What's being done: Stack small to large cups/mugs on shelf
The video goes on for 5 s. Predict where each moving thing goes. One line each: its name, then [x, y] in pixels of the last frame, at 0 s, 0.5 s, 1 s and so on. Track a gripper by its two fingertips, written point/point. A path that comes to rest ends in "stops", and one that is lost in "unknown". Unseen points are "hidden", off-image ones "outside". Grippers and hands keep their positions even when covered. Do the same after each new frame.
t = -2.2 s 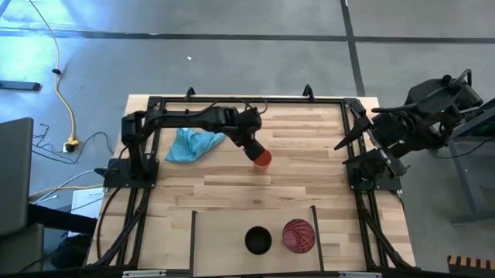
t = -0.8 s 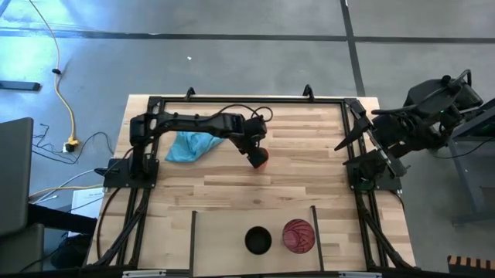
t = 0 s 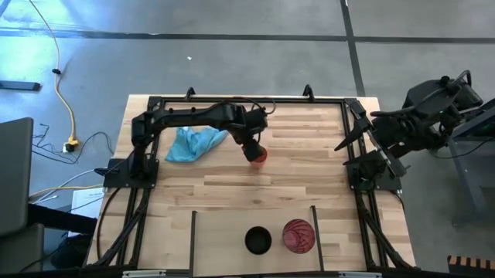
small orange cup: [258, 158] [258, 158] [258, 159] [252, 161] [248, 162] [246, 161] [244, 164] [237, 178] [230, 192] [223, 208] [215, 221]
robot's left gripper: [250, 142]/[253, 147] [250, 147]/[253, 151] [250, 152]/[253, 156] [248, 155]/[248, 155] [245, 149]/[245, 149] [244, 144]/[244, 144] [241, 152]/[241, 152] [235, 164]/[235, 164] [228, 180]/[228, 180] [220, 196]/[220, 196] [213, 208]/[213, 208]

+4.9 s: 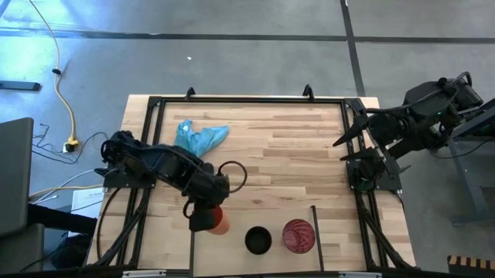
small orange cup: [216, 219] [211, 226] [212, 232] [214, 237] [213, 239] stops
robot's left gripper: [214, 207]/[214, 207] [209, 213]/[209, 213] [210, 221]/[210, 221] [212, 223]/[212, 223] [210, 231]/[210, 231] [210, 230]/[210, 230] [210, 229]/[210, 229] [210, 229]/[210, 229] [210, 228]/[211, 230] stops

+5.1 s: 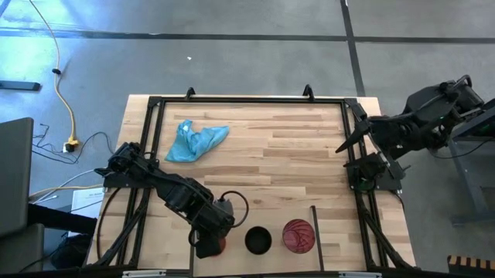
robot's left gripper: [212, 231]/[212, 234] [212, 230]/[213, 234] [211, 229]/[212, 232] [213, 230]/[214, 234] [212, 223]/[214, 234] [217, 209]/[219, 221] [222, 176]/[223, 190] [214, 136]/[218, 151] [189, 107]/[194, 122] [167, 90]/[171, 105] [148, 77]/[151, 92]
robot's right gripper: [343, 165]/[336, 153] [343, 165]/[336, 153] [343, 165]/[336, 153] [343, 165]/[337, 153] [343, 165]/[337, 153] [344, 165]/[337, 153] [342, 162]/[335, 149] [338, 156]/[333, 143] [335, 148]/[331, 135] [358, 133]/[354, 119] [368, 130]/[365, 117]

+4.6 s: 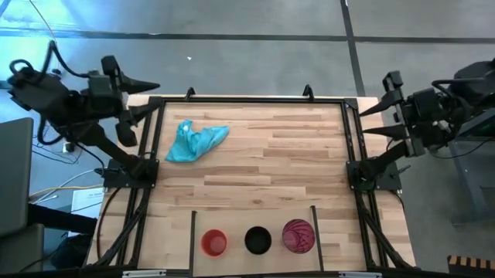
robot's left gripper: [163, 87]/[167, 102] [146, 78]/[149, 93] [131, 81]/[133, 95] [130, 97]/[130, 111] [149, 118]/[147, 132] [157, 129]/[153, 142] [173, 150]/[170, 158] [180, 158]/[176, 165] [181, 159]/[177, 166] [179, 157]/[175, 164] [176, 159]/[171, 166]
robot's right gripper: [361, 131]/[357, 117] [371, 130]/[367, 116] [371, 118]/[370, 105] [369, 123]/[366, 111] [360, 137]/[356, 125] [356, 145]/[352, 133] [350, 152]/[345, 141] [341, 160]/[336, 150] [336, 167]/[331, 158] stops

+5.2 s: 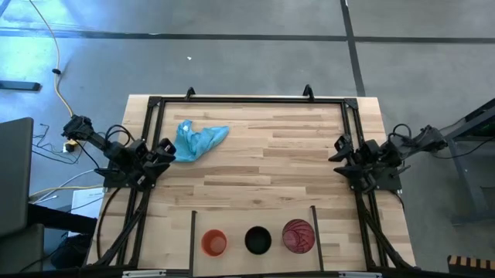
robot's left gripper: [175, 159]/[170, 165] [175, 158]/[170, 165] [180, 157]/[176, 163] [188, 165]/[185, 171] [188, 165]/[185, 172] [190, 166]/[187, 173] [175, 190]/[171, 198] [185, 178]/[182, 187] [191, 170]/[188, 178] [194, 163]/[191, 171] [194, 162]/[191, 170]
robot's right gripper: [334, 168]/[329, 160] [331, 171]/[326, 163] [330, 172]/[324, 165] [322, 176]/[317, 168] [325, 183]/[319, 175] [327, 188]/[321, 181] [324, 184]/[320, 175] [317, 184]/[314, 175] [314, 175]/[313, 166] [313, 170]/[312, 161] [311, 157]/[312, 149]

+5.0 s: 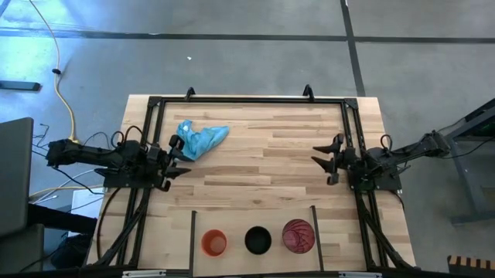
robot's left gripper: [194, 162]/[191, 170] [194, 161]/[192, 169] [193, 161]/[191, 169] [193, 161]/[191, 169] [192, 161]/[189, 168] [185, 156]/[183, 165] [177, 156]/[175, 165] stops
robot's right gripper: [311, 157]/[312, 149] [311, 157]/[312, 149] [312, 159]/[312, 150] [312, 156]/[311, 148] [312, 156]/[312, 148] [315, 154]/[314, 146] [323, 156]/[322, 147] [323, 155]/[322, 146] [320, 157]/[319, 148] stops

